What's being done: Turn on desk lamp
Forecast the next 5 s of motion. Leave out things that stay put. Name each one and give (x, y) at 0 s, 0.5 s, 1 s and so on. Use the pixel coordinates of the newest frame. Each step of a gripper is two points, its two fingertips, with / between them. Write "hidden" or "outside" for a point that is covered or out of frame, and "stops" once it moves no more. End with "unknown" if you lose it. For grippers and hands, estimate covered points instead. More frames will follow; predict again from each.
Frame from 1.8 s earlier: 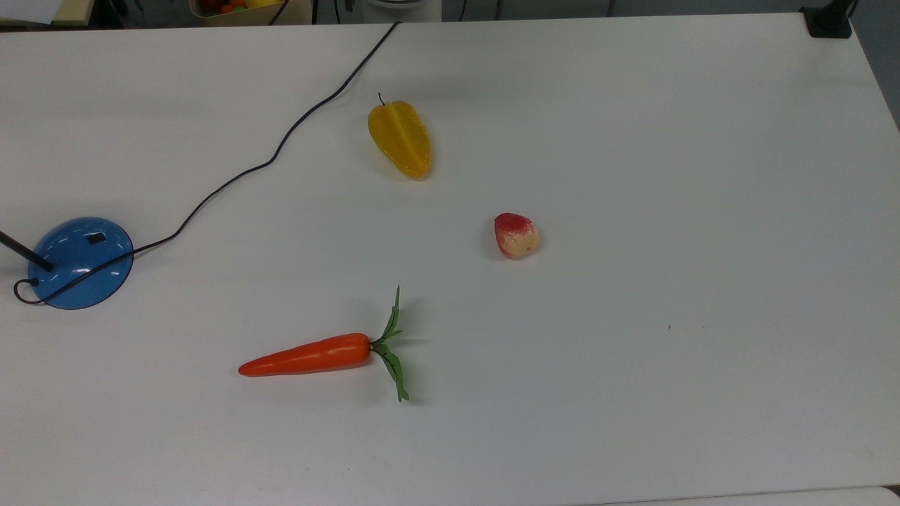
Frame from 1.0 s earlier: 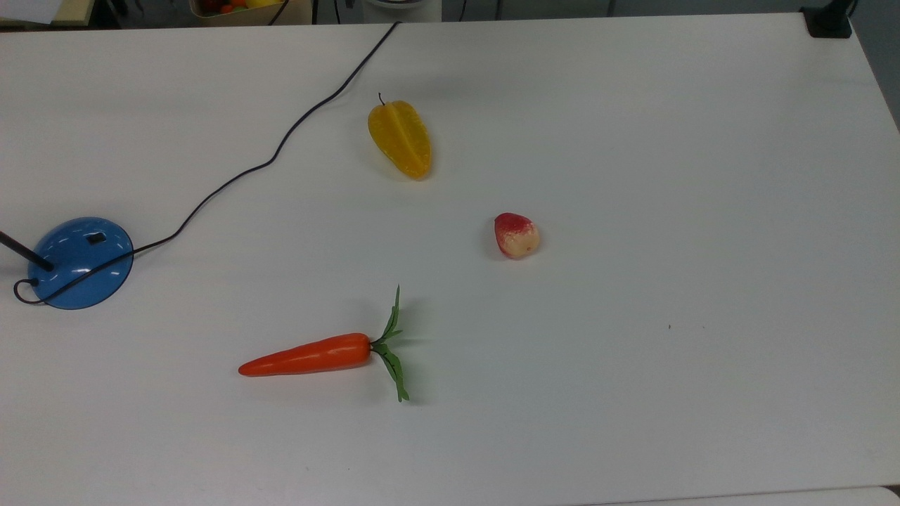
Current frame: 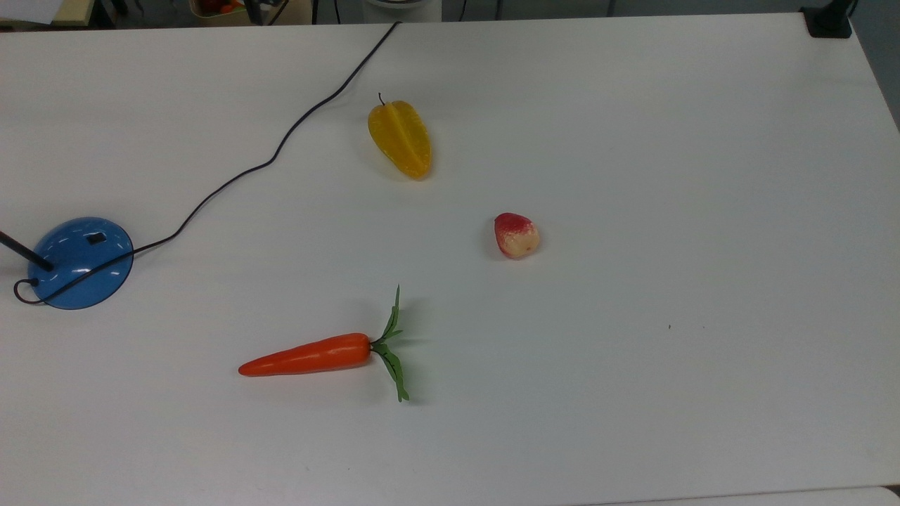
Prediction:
gripper: (258, 20)/(263, 22) (235, 37)/(236, 37) (203, 81)/(204, 81) (169, 97)/(170, 97) (127, 122)/(127, 123) (98, 154)/(98, 155) (67, 177)/(67, 177) (70, 196)/(70, 196) (72, 216)/(72, 217) (69, 229)/(69, 230) (81, 237)/(81, 237)

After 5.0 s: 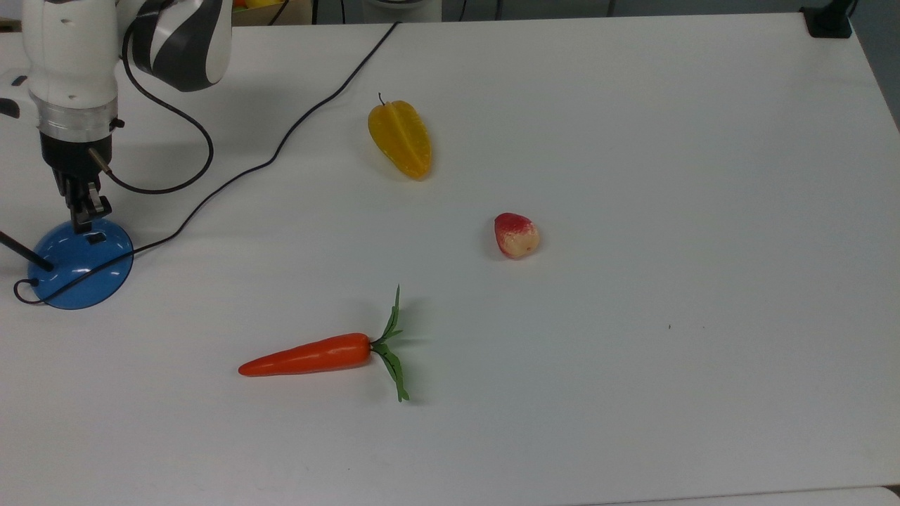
gripper: (81, 237)/(81, 237) (86, 241)/(86, 242) (82, 245)/(82, 245) (84, 247)/(84, 247) (84, 247)/(84, 247) (84, 248)/(84, 248) (81, 250)/(82, 250) (80, 251)/(80, 251) (104, 253)/(104, 253) (196, 199)/(197, 200) (260, 101)/(261, 101)

